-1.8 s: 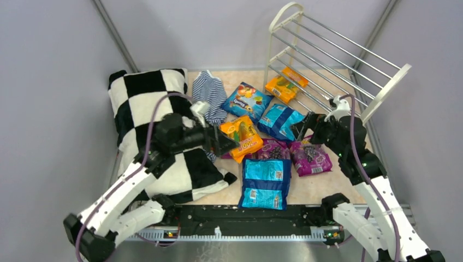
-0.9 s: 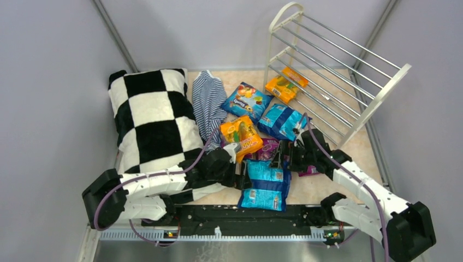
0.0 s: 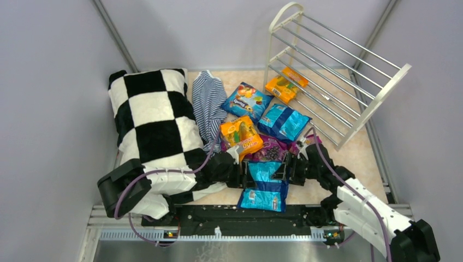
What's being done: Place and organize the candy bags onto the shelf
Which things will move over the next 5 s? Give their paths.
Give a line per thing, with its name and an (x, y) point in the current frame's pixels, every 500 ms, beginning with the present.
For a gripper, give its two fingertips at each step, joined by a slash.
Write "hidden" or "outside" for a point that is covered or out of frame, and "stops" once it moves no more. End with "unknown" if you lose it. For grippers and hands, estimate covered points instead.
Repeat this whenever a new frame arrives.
blue candy bag with navy stripe: (264, 186) (265, 185) (273, 173) (278, 159) (263, 156) (257, 153) (255, 154) (256, 149) (249, 127) (247, 106) (250, 94)
robot's left gripper: (247, 185)/(257, 186) (250, 187)/(258, 187) (250, 182)/(263, 182) (257, 159)/(270, 166) (238, 122)/(254, 127) (244, 130)/(252, 142) (249, 144)/(254, 152) (252, 145)/(252, 146) (247, 138)/(247, 138) (241, 99)/(241, 99) (243, 97)/(243, 97)
robot's right gripper: (271, 177)/(281, 180) (271, 175)/(277, 176) (278, 166)/(278, 166) (285, 147)/(285, 147) (275, 148)/(276, 148) (264, 142)/(264, 142) (263, 139)/(263, 139) (264, 130)/(264, 130) (276, 118)/(290, 114) (273, 129)/(277, 129) (263, 123)/(258, 121)

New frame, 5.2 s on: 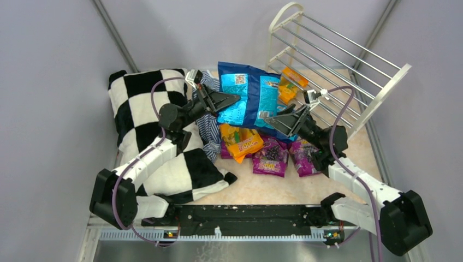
blue candy bag with navy stripe: (248, 96) (248, 96) (250, 97) (251, 99) (280, 65) (309, 15) (308, 16) (311, 11) (312, 15) (309, 23) (307, 27)
robot's left gripper: (240, 96)/(240, 96) (237, 92)/(237, 92) (237, 96)/(235, 94) (224, 108)/(224, 100) (204, 117)/(216, 115) (201, 122)/(217, 126) (202, 127)/(219, 133) stops
robot's right gripper: (264, 118)/(260, 115) (263, 111)/(259, 109) (257, 108)/(256, 108) (260, 105)/(261, 105) (280, 62)/(284, 63) (305, 12)/(310, 15) (303, 14)/(307, 17) (308, 2)/(312, 5) (311, 16)/(314, 19) (307, 24)/(309, 27) (305, 31)/(307, 35)

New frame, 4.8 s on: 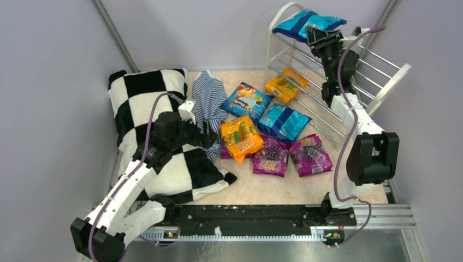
robot's left gripper: (201, 130)/(219, 135) (202, 131)/(219, 136) (203, 132)/(220, 137) (203, 132)/(220, 138) (203, 132)/(220, 138) (202, 133)/(219, 138) (210, 109)/(226, 114) (229, 88)/(244, 91) (226, 95)/(241, 99) stops
robot's right gripper: (306, 28)/(308, 31) (306, 36)/(308, 40) (304, 40)/(314, 49) (313, 49)/(316, 51) (311, 49)/(317, 53) (316, 58)/(332, 63) (273, 133)/(287, 133) (275, 137)/(288, 134) (275, 137)/(284, 134) (279, 133)/(279, 133) (280, 123)/(280, 123)

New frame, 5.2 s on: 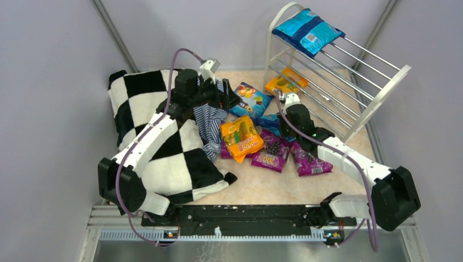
blue candy bag with navy stripe: (280, 126) (279, 127) (280, 127) (277, 127) (273, 128) (266, 128) (254, 130) (250, 131) (249, 136) (248, 141) (246, 146)
robot's left gripper: (227, 95)/(242, 99) (243, 128)/(254, 131) (240, 133)/(251, 137) (237, 138)/(249, 141) (232, 135)/(244, 138) (225, 131)/(239, 133) (220, 131)/(233, 132) (220, 128)/(230, 117) (231, 132)/(238, 116) (235, 133)/(239, 128) (237, 133)/(238, 132)
robot's right gripper: (280, 125)/(280, 125) (274, 125)/(285, 122) (276, 140)/(287, 136) (281, 135)/(281, 135) (276, 125)/(276, 125) (264, 116)/(265, 116) (250, 113)/(250, 113) (243, 117)/(243, 117) (238, 133)/(238, 133) (236, 138)/(237, 137) (243, 136)/(254, 123)

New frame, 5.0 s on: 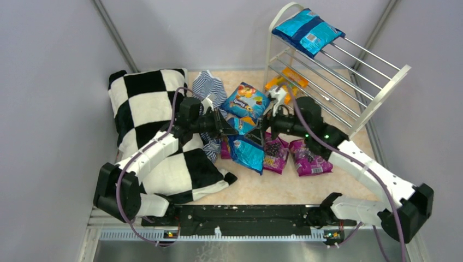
blue candy bag with navy stripe: (246, 146) (243, 143) (237, 157) (236, 158) (237, 156) (239, 154) (244, 150) (275, 109) (317, 52) (336, 27) (342, 20)
robot's left gripper: (237, 133)/(238, 132) (242, 130)/(242, 130) (239, 145)/(239, 146) (240, 142)/(239, 143) (240, 142)/(240, 143) (241, 138)/(241, 139) (231, 119)/(232, 126) (210, 108)/(223, 114) (203, 120)/(217, 127) (199, 123)/(215, 129) (200, 124)/(216, 130)
robot's right gripper: (245, 134)/(257, 122) (260, 127)/(268, 118) (260, 145)/(257, 130) (260, 164)/(251, 149) (258, 161)/(252, 151) (257, 158)/(255, 155) (256, 158)/(256, 156) (277, 116)/(279, 115) (316, 50)/(319, 51) (334, 28)/(336, 32) (339, 17)/(340, 21)

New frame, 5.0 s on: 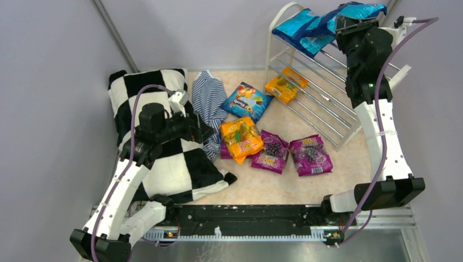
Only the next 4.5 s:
blue candy bag with navy stripe: (342, 20) (341, 32) (338, 36) (336, 41) (335, 44) stops
robot's right gripper: (339, 17)/(340, 21) (340, 33)/(340, 36) (337, 40)/(337, 43) (332, 51)/(332, 54) (332, 48)/(337, 59) (334, 48)/(351, 64) (341, 52)/(363, 64) (342, 56)/(356, 63) (333, 47)/(341, 51) (327, 40)/(336, 43)

